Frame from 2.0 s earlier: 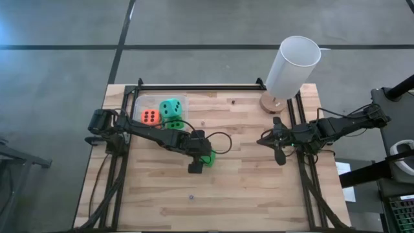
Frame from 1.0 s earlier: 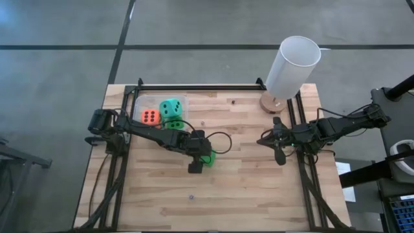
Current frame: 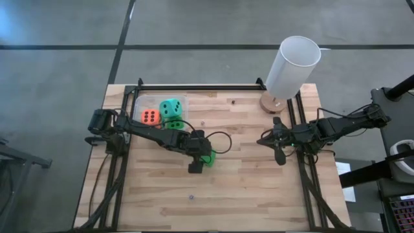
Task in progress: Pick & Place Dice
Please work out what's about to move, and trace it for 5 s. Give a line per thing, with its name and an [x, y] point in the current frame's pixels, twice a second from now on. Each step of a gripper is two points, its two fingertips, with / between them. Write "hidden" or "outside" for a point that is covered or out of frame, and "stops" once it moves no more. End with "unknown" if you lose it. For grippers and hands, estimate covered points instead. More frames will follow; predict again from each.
large green die: [208, 158] [208, 158] [208, 158] [208, 157] [208, 156] [208, 156] [207, 154] [206, 147] [198, 132] [184, 119] [175, 117]
robot's left gripper: [206, 148]/[205, 162] [206, 146]/[205, 163] [206, 146]/[205, 163] [206, 148]/[205, 164] [206, 148]/[206, 162] [206, 148]/[206, 162] [206, 147]/[206, 160] [205, 142]/[206, 156] [195, 126]/[200, 140] [173, 110]/[182, 122] [166, 110]/[176, 122]

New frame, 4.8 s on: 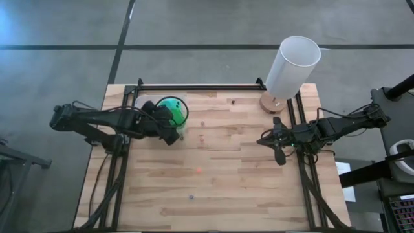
large green die: [175, 117] [175, 116] [175, 115] [175, 114] [175, 112] stops
large teal die: [170, 108] [169, 104] [168, 103] [168, 103] [168, 103] [169, 103] [170, 102] [171, 100] stops
robot's left gripper: [167, 112]/[177, 124] [167, 109]/[177, 121] [169, 109]/[179, 121] [168, 106]/[179, 121] [168, 106]/[180, 120] [168, 104]/[181, 116] [167, 103]/[181, 114] [169, 105]/[182, 116] [169, 106]/[182, 116] [169, 105]/[182, 115] [163, 101]/[176, 111]

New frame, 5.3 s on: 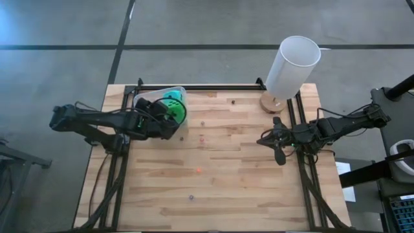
robot's left gripper: [161, 102]/[173, 111] [164, 102]/[175, 110] [175, 135]/[180, 148] [178, 168]/[179, 183] [190, 183]/[188, 197] [194, 190]/[191, 201] [192, 191]/[189, 201] [192, 193]/[190, 202] [193, 195]/[191, 202] [192, 197]/[191, 199] [192, 184]/[192, 187]

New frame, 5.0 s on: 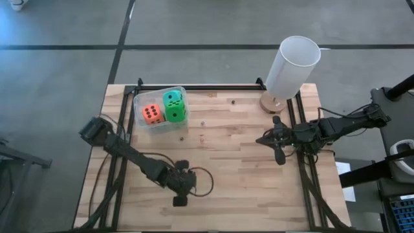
robot's left gripper: [192, 184]/[192, 187] [186, 149]/[187, 151] [164, 102]/[167, 103] [148, 97]/[150, 96] [147, 98]/[150, 98] [143, 97]/[151, 97] [143, 101]/[151, 102] [141, 99]/[148, 100] [141, 96]/[148, 98] [164, 112]/[167, 117] [180, 146]/[180, 153]
robot's right gripper: [256, 142]/[256, 142] [255, 140]/[255, 140] [255, 131]/[255, 131] stops

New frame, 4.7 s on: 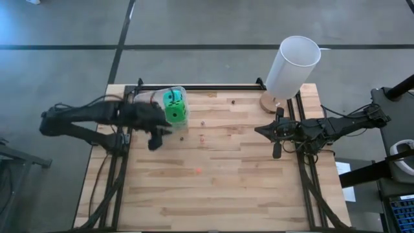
robot's left gripper: [172, 127]/[172, 133] [188, 158]/[187, 164] [197, 169]/[196, 175] [200, 169]/[199, 175] [200, 168]/[199, 174] [200, 169]/[199, 174] [199, 170]/[199, 172] [198, 165]/[197, 167] [188, 137]/[188, 139] [161, 109]/[163, 111] [145, 100]/[147, 100]

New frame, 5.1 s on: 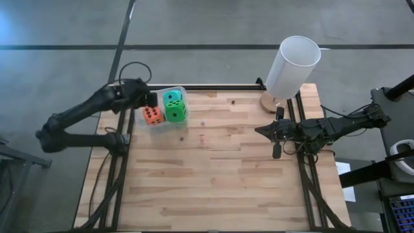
robot's left gripper: [143, 100]/[145, 100] [141, 99]/[146, 99] [140, 99]/[148, 100] [140, 98]/[148, 99] [139, 95]/[151, 96] [139, 98]/[151, 99] [141, 94]/[152, 95] [142, 98]/[153, 99] [141, 95]/[152, 98] [145, 100]/[156, 102] [146, 100]/[156, 102]

